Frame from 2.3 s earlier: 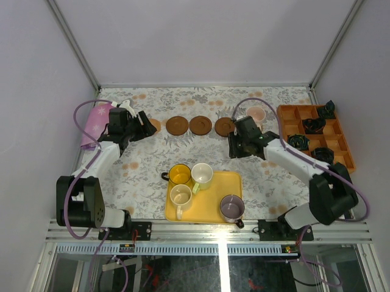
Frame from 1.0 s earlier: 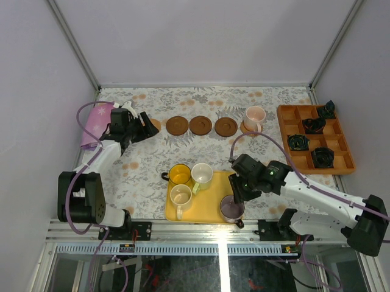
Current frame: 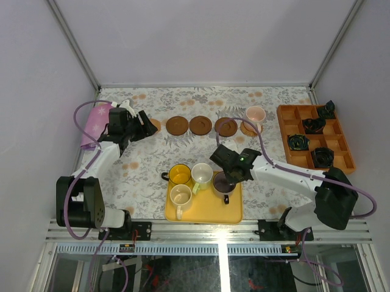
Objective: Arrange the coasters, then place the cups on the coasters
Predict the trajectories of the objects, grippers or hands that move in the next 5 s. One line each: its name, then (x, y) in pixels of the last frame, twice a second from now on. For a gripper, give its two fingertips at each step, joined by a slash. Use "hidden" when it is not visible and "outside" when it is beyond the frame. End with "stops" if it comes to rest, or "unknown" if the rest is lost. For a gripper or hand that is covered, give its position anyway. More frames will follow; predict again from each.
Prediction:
purple mug with black handle: (224, 185) (224, 178) (225, 173) (227, 172) (227, 172) (227, 172) (227, 172) (225, 173) (228, 153) (229, 133) (228, 122)
robot's right gripper: (235, 179)/(235, 179) (234, 171)/(236, 170) (235, 167)/(236, 166) (235, 167)/(243, 164) (230, 170)/(245, 167) (227, 188)/(244, 182) (225, 187)/(237, 183) (229, 186)/(232, 185) (234, 171)/(237, 170) (235, 141)/(238, 140) (230, 133)/(233, 132)

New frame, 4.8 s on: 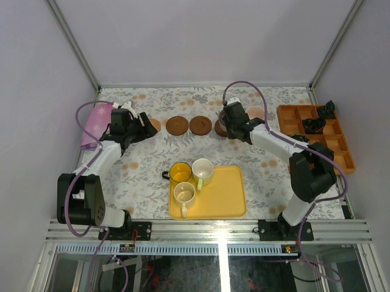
robot's right gripper: (232, 133)/(235, 132) (227, 132)/(230, 131) (229, 130)/(232, 129) (230, 133)/(232, 132) (225, 131)/(234, 129) (225, 131)/(235, 129) (224, 131)/(234, 129) (226, 131)/(235, 130) (225, 135)/(234, 134) stops

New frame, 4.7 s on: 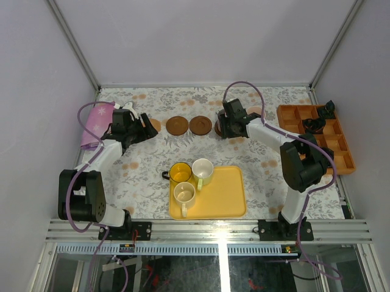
robot's right gripper: (223, 136)/(232, 134) (224, 138)/(233, 136) (237, 144)/(237, 144) (239, 160)/(239, 160) (234, 161)/(234, 161) (231, 168)/(231, 168) (234, 168)/(234, 168) (237, 165)/(237, 165) (239, 174)/(239, 174) (236, 177)/(236, 177) (235, 174)/(235, 174)

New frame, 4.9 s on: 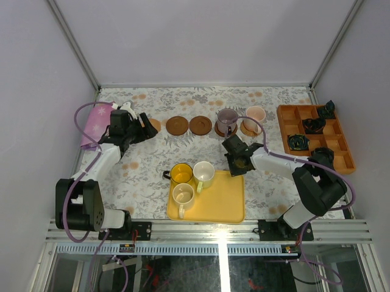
robot's left gripper: (144, 135)/(157, 131) (144, 135)/(157, 131) (144, 135)/(157, 131) (145, 135)/(157, 131) (158, 131)/(166, 130) (183, 142)/(201, 149) (194, 164)/(214, 175) (196, 171)/(208, 176) (199, 183)/(208, 186) (199, 185)/(208, 189) (196, 182)/(204, 184)
robot's right gripper: (235, 174)/(235, 174) (235, 174)/(235, 174) (233, 171)/(233, 171) (234, 165)/(234, 165) (231, 140)/(253, 138) (242, 138)/(264, 140) (241, 142)/(260, 143) (239, 146)/(257, 146) (237, 147)/(255, 146) stops

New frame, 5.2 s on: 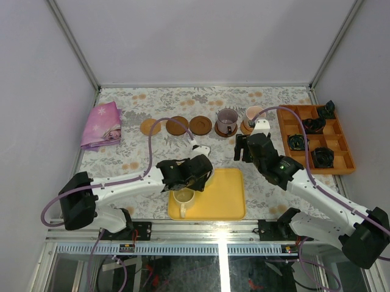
pale green mug: (203, 173) (203, 173) (204, 172) (194, 142) (187, 121) (192, 117) (196, 117) (198, 116) stops
robot's left gripper: (196, 182)/(203, 184) (198, 184)/(202, 186) (199, 183)/(201, 184) (202, 161)/(204, 161) (184, 127)/(186, 127) (188, 127)/(190, 126) (194, 122)/(196, 122) (193, 123)/(195, 122) (193, 125)/(195, 125) (194, 125)/(196, 125) (191, 125)/(199, 125)
robot's right gripper: (235, 148)/(253, 147) (234, 149)/(252, 148) (234, 150)/(251, 148) (236, 149)/(253, 148) (239, 142)/(256, 141) (242, 133)/(260, 133) (245, 132)/(262, 133) (243, 133)/(261, 134) stops

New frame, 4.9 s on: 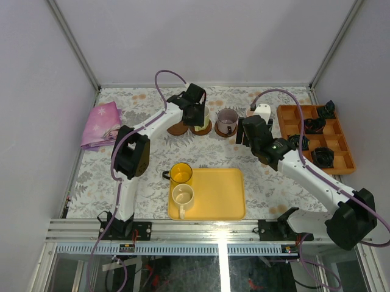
yellow mug with black handle: (180, 174) (180, 174) (180, 174) (180, 174) (180, 174) (180, 174) (180, 174) (180, 174) (180, 174) (185, 174) (196, 174)
robot's left gripper: (191, 125)/(198, 125) (190, 125)/(200, 125) (192, 128)/(202, 128) (197, 129)/(206, 129) (186, 132)/(204, 131) (165, 144)/(185, 146) (153, 159)/(167, 162) (155, 161)/(171, 165) (152, 169)/(168, 175) (156, 173)/(172, 180) (169, 169)/(185, 176)

